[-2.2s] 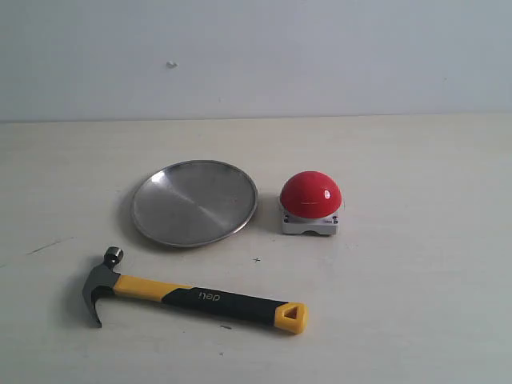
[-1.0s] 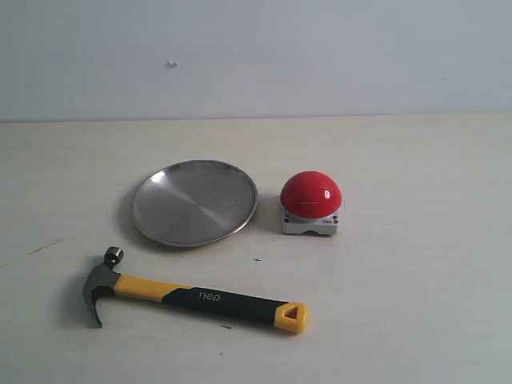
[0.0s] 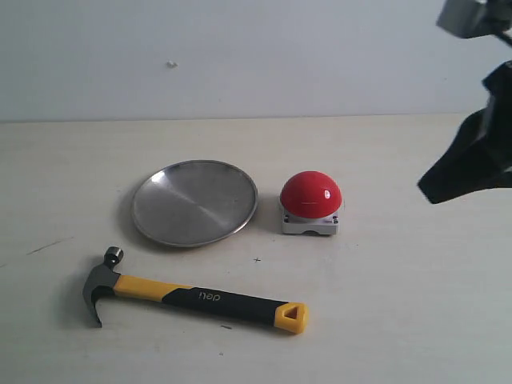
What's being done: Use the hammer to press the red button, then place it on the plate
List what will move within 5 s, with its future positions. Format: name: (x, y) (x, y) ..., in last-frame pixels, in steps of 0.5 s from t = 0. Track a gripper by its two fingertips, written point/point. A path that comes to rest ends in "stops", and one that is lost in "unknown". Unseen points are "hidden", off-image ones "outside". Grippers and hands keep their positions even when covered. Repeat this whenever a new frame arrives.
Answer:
right gripper: (425, 194)/(428, 190) (315, 269)/(320, 262) (206, 344)/(212, 335) (201, 356)/(209, 344) (187, 334)/(196, 319) (160, 325)/(169, 308) (132, 320)/(140, 303) (93, 302)/(106, 286) (97, 319)/(114, 301) (102, 335)/(122, 317) (106, 333)/(128, 314)

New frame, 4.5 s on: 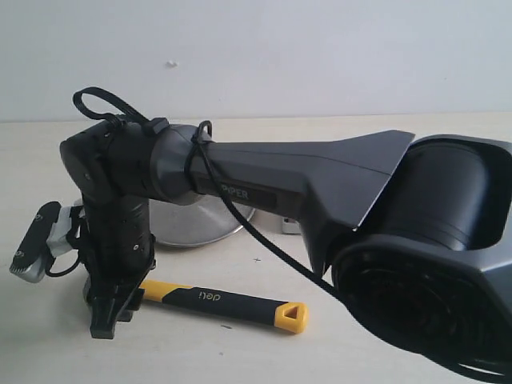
yellow and black claw hammer: (189, 297) (189, 297) (190, 296) (195, 290) (195, 290) (181, 274) (167, 258) (158, 252) (150, 249) (192, 239) (219, 216)
right gripper: (102, 335)/(122, 317) (106, 333)/(128, 314) (112, 329)/(134, 310) (120, 315)/(142, 302) (115, 315)/(137, 302) (92, 289)/(120, 275) (68, 263)/(104, 248) (58, 241)/(97, 224) (52, 221)/(92, 200) (111, 199)/(145, 176) (187, 175)/(200, 144)

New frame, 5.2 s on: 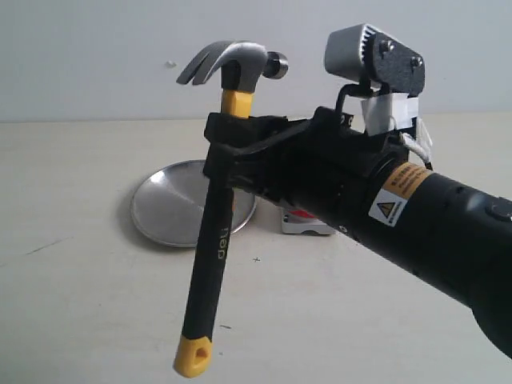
yellow and black claw hammer: (218, 206) (203, 214) (200, 213) (202, 208) (203, 208) (204, 209) (200, 215) (205, 226) stops
left gripper: outside outside outside (128, 224)/(116, 212) (113, 214)/(99, 193) (49, 204)/(35, 172) (106, 248)/(83, 207) (160, 255)/(139, 216) (191, 280)/(170, 240) (205, 299)/(181, 256) (208, 307)/(183, 265)
right gripper: (210, 165)/(212, 130) (202, 173)/(205, 141) (205, 168)/(209, 141) (213, 158)/(217, 136) (215, 157)/(219, 135) (214, 159)/(218, 136) (215, 161)/(218, 140) (229, 165)/(232, 149) (233, 164)/(236, 148) stops

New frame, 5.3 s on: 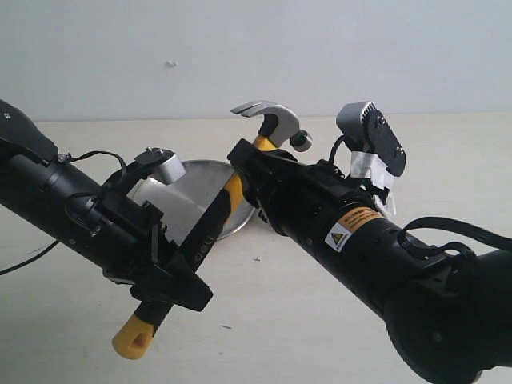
yellow and black claw hammer: (207, 226) (207, 228) (207, 228) (207, 229) (206, 231) (205, 238) (206, 244) (206, 245) (210, 242) stops
left gripper: (206, 302)/(181, 266) (204, 315)/(181, 270) (211, 310)/(184, 262) (206, 304)/(181, 266) (202, 304)/(181, 272) (198, 301)/(178, 271) (198, 306)/(178, 274) (197, 308)/(178, 275) (199, 298)/(180, 268) (200, 290)/(182, 261) (202, 285)/(184, 258)
right gripper: (234, 164)/(237, 148) (233, 165)/(237, 149) (233, 165)/(237, 149) (233, 166)/(237, 150) (231, 169)/(236, 154) (224, 190)/(232, 178) (219, 206)/(233, 196) (217, 208)/(236, 199) (216, 219)/(242, 204) (216, 220)/(247, 202) (214, 208)/(249, 190)

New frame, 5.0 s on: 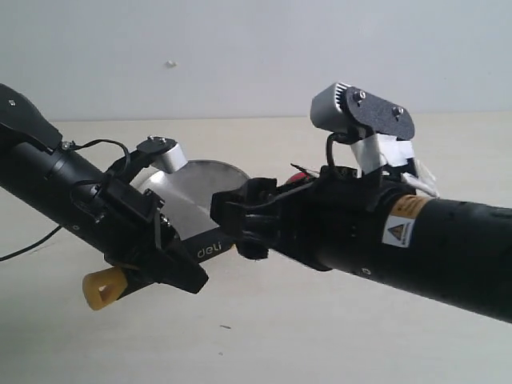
yellow and black claw hammer: (211, 239) (205, 210) (206, 187) (208, 178) (213, 167) (242, 149) (281, 187) (271, 197) (279, 202) (287, 206) (281, 194)
left gripper: (202, 285)/(184, 258) (200, 253)/(184, 229) (206, 229)/(190, 208) (210, 220)/(193, 199) (216, 208)/(200, 188) (252, 191)/(236, 174) (308, 236)/(284, 217) (308, 240)/(282, 222) (318, 246)/(290, 226) (323, 258)/(296, 234) (316, 249)/(290, 226)
right gripper: (214, 208)/(249, 190) (377, 260)/(395, 279) (480, 289)/(489, 295) (491, 304)/(500, 310) (486, 308)/(495, 313) (483, 313)/(492, 318) (483, 314)/(492, 319) (480, 318)/(489, 324) stops

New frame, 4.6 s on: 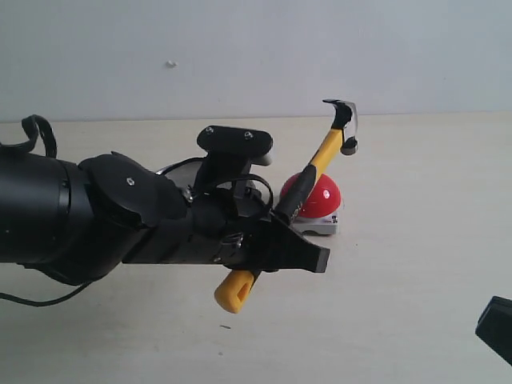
yellow and black claw hammer: (289, 207) (279, 191) (265, 186) (258, 192) (251, 209) (243, 165) (246, 165) (253, 123) (239, 116) (214, 130) (173, 165)
left gripper: (324, 261)/(297, 236) (314, 246)/(288, 223) (292, 248)/(268, 220) (273, 246)/(253, 219) (258, 241)/(244, 225) (261, 200)/(241, 187) (275, 205)/(250, 188) (283, 166)/(254, 151) (273, 149)/(243, 145) (251, 148)/(224, 157) (206, 168)/(195, 191)

